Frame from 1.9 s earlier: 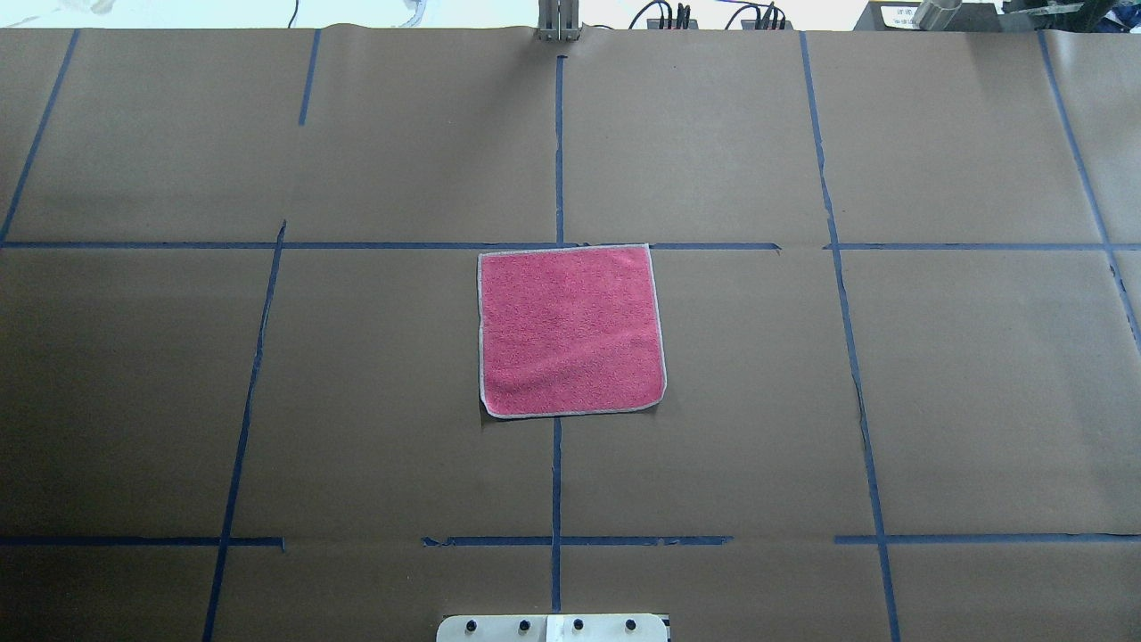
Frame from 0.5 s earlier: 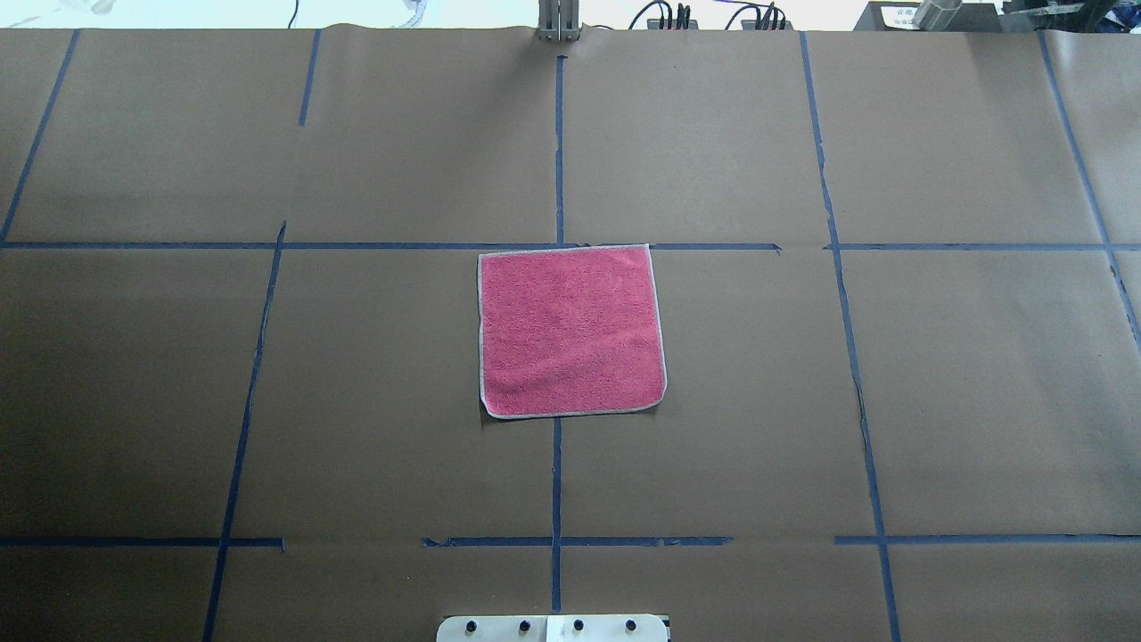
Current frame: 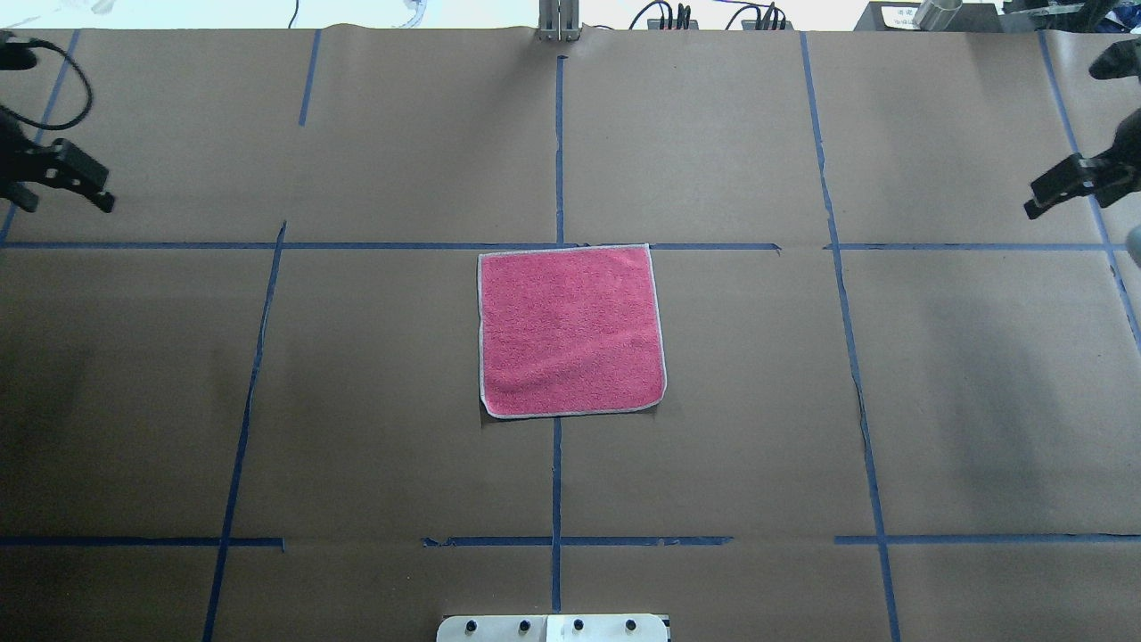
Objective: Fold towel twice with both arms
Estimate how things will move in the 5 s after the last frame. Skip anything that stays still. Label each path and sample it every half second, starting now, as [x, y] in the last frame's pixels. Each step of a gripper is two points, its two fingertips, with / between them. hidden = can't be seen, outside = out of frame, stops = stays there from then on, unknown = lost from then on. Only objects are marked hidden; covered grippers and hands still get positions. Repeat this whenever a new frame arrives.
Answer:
robot's left gripper: [33, 208]/[105, 208] [245, 238]/[315, 228] [401, 313]/[468, 286] [460, 388]/[519, 348] [467, 419]/[523, 377] [460, 423]/[515, 381] [455, 421]/[509, 381] [456, 421]/[509, 383] [464, 417]/[506, 388] [471, 416]/[500, 396] [477, 416]/[497, 401]
robot's right gripper: [1029, 214]/[1095, 204] [864, 214]/[931, 215] [737, 281]/[807, 298] [675, 350]/[744, 369] [641, 373]/[707, 392] [626, 368]/[689, 387] [623, 361]/[686, 380] stops

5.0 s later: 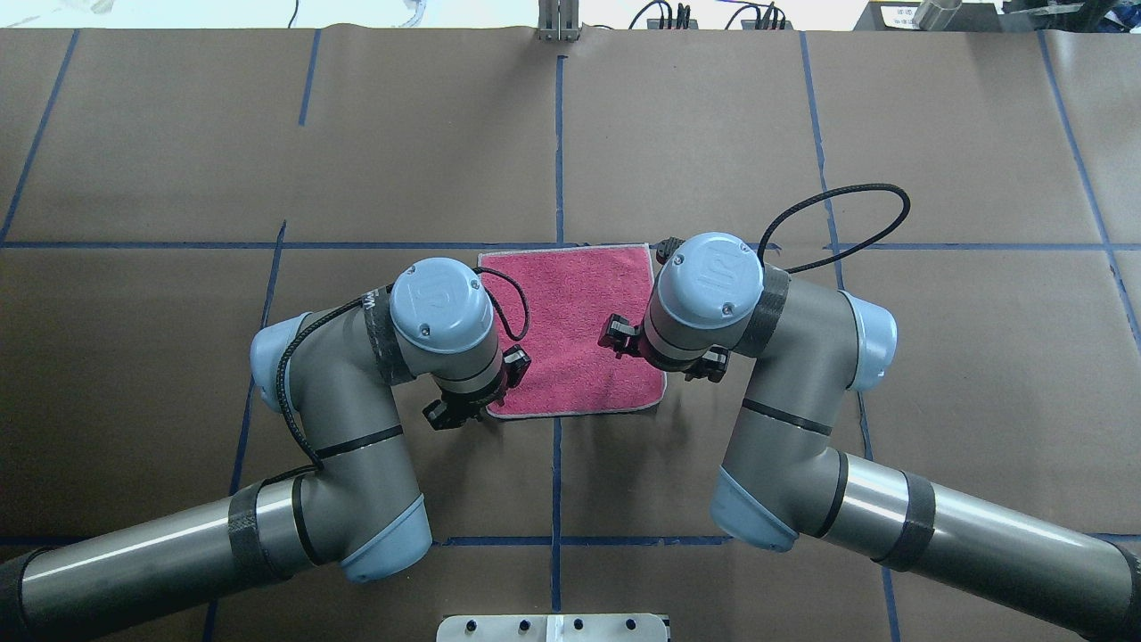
robot's right gripper: [623, 354]/[686, 373] [622, 353]/[685, 373] [622, 353]/[685, 373] [628, 359]/[690, 381] [627, 371]/[687, 395] [622, 376]/[682, 400] [621, 374]/[682, 400] [626, 376]/[687, 401] [640, 383]/[676, 398] [651, 389]/[662, 394] [658, 394]/[659, 394]

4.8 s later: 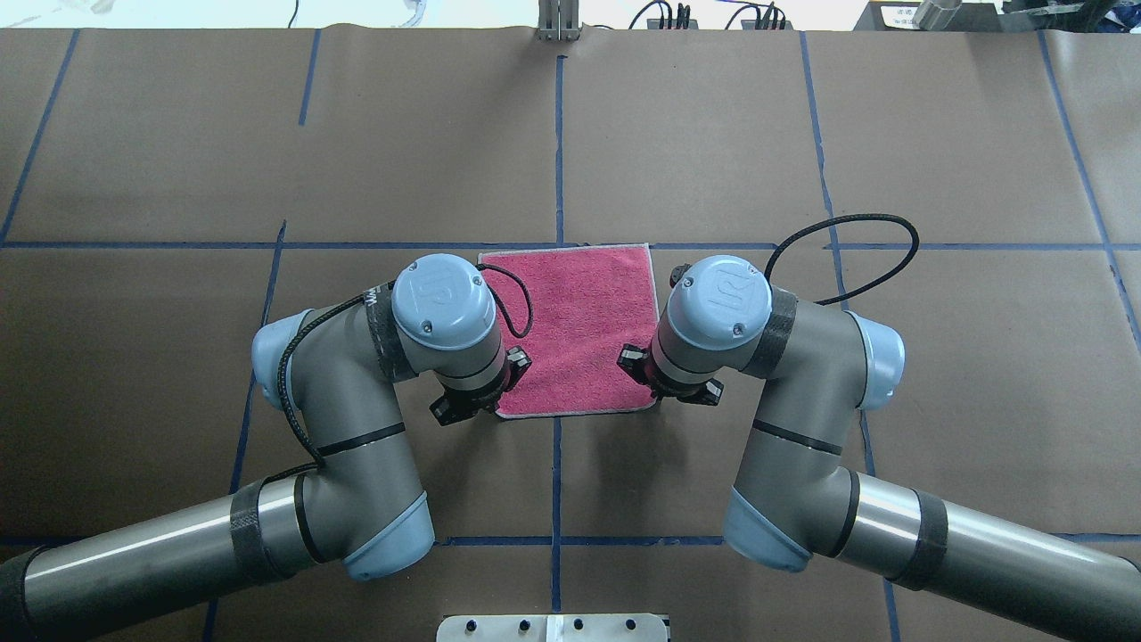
pink and grey towel: [570, 332] [571, 325] [572, 319] [572, 311] [570, 302] [570, 300] [570, 302] [571, 307] [574, 311] [577, 315] [578, 321]
robot's left gripper: [490, 406]/[490, 406] [490, 405]/[491, 405] [495, 387]/[495, 387] [490, 359]/[490, 359] [486, 342]/[487, 342] [489, 338]/[489, 338] [496, 348]/[496, 348] [495, 355]/[496, 355] [494, 358]/[495, 357] stops
robot's right gripper: [657, 392]/[659, 393] [659, 396]/[660, 396] [660, 382]/[661, 382] [666, 357]/[666, 357] [665, 341]/[665, 342] [665, 330]/[666, 331] [659, 335]/[660, 336] [667, 344]/[668, 344] [671, 350]/[672, 350] [675, 362]/[676, 362] [673, 374]/[674, 374]

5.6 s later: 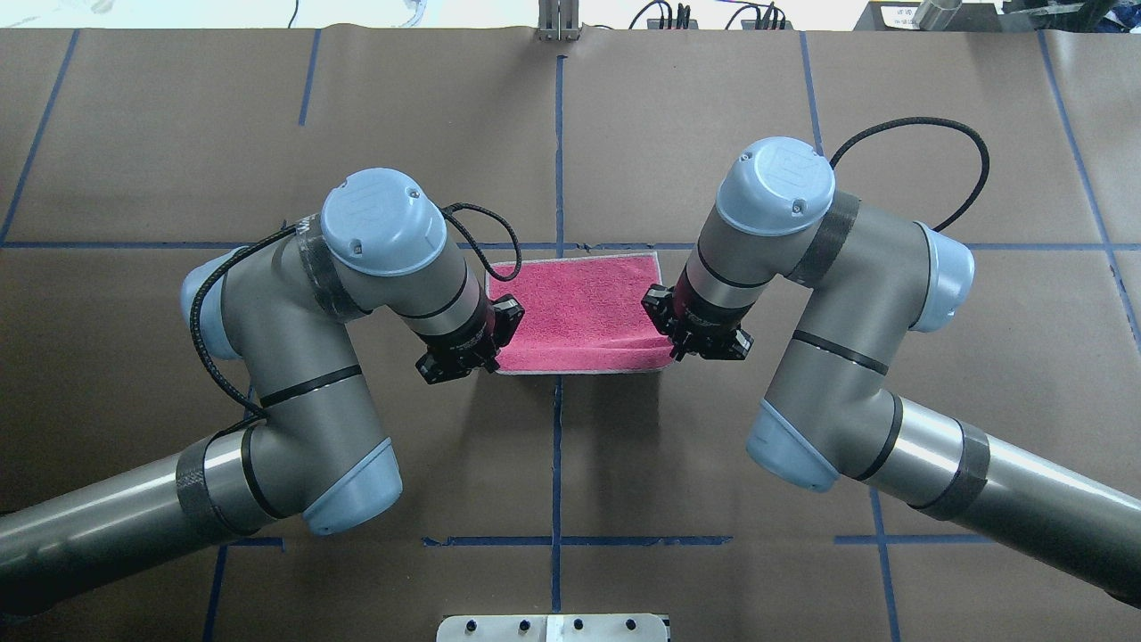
pink and grey towel: [578, 316] [579, 311] [580, 307] [582, 303] [583, 302] [583, 298] stops
robot's left gripper: [490, 364]/[491, 364] [488, 350]/[489, 349] [494, 338]/[495, 337] [500, 324]/[500, 323] [503, 313]/[503, 313] [500, 296]/[501, 295] [495, 284]/[495, 283] [499, 281]/[501, 279] [479, 278]/[506, 247] [425, 274]/[474, 230] [389, 291]/[447, 256]
robot's right gripper: [677, 354]/[677, 354] [674, 340]/[674, 341] [676, 335]/[677, 336] [675, 322]/[676, 322] [670, 310]/[671, 311] [671, 299]/[672, 299] [669, 285]/[670, 286] [667, 282]/[668, 283] [666, 254]/[693, 268] [721, 187]/[779, 215] [808, 187]/[871, 208]

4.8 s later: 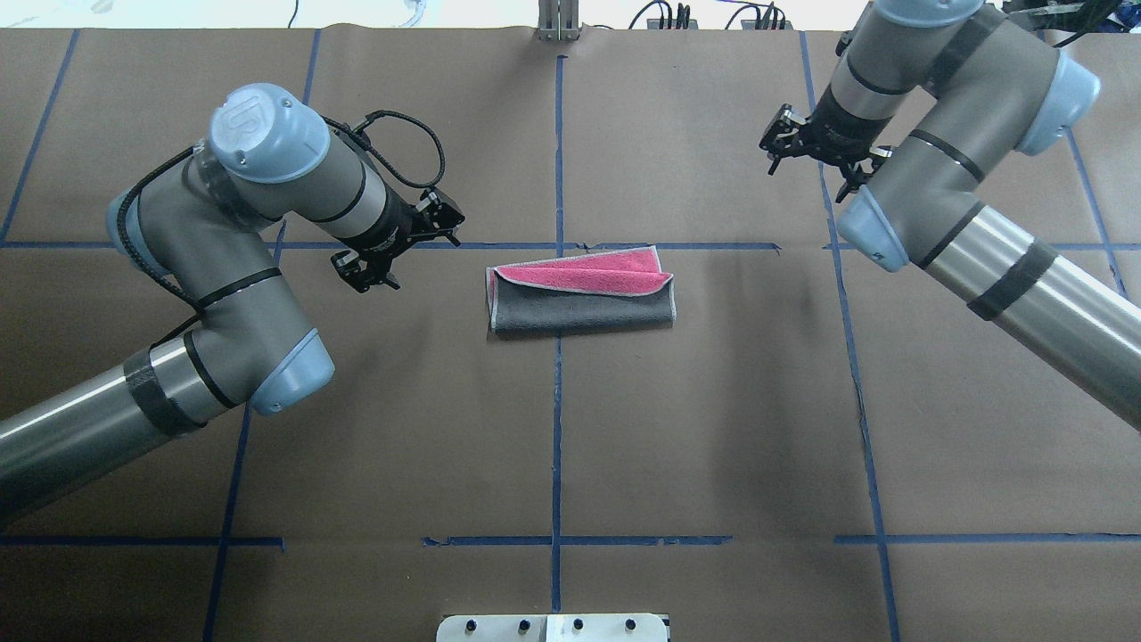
pink and grey towel: [581, 292] [581, 292] [581, 292] [581, 292] [581, 292] [581, 292] [582, 292] [584, 292] [590, 292] [601, 290] [614, 289]
robot's left gripper: [398, 283]/[453, 244] [404, 309]/[463, 277] [451, 334]/[502, 310] [470, 333]/[500, 319] [484, 328]/[509, 316] [490, 333]/[510, 322] [491, 335]/[507, 326] [503, 330]/[504, 330] [507, 319]/[509, 318] [529, 298]/[531, 297] [572, 280]/[574, 280]
robot's right gripper: [774, 176]/[835, 201] [835, 205]/[899, 224] [845, 217]/[910, 235] stops

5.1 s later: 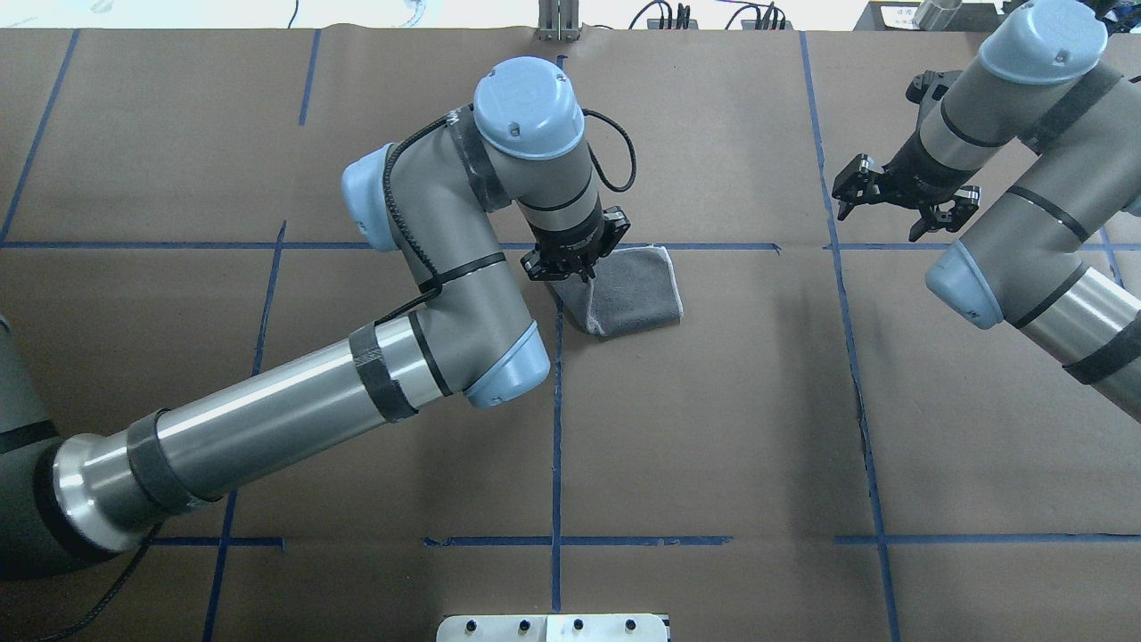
robot's left gripper: [584, 276]/[585, 275] [620, 284]/[622, 283] [640, 297]/[641, 297] [665, 299]/[667, 298] [670, 299]/[672, 299] [657, 302]/[696, 292] [607, 270]/[674, 254] [409, 190]/[479, 182] [158, 129]/[228, 136] outside outside
robot's right gripper: [842, 217]/[907, 236] [846, 219]/[912, 238] [854, 223]/[920, 242] [866, 234]/[933, 253] [875, 242]/[943, 261] [878, 244]/[945, 263] [876, 238]/[944, 257] [938, 201]/[1009, 204] [1058, 163]/[1133, 152] outside outside

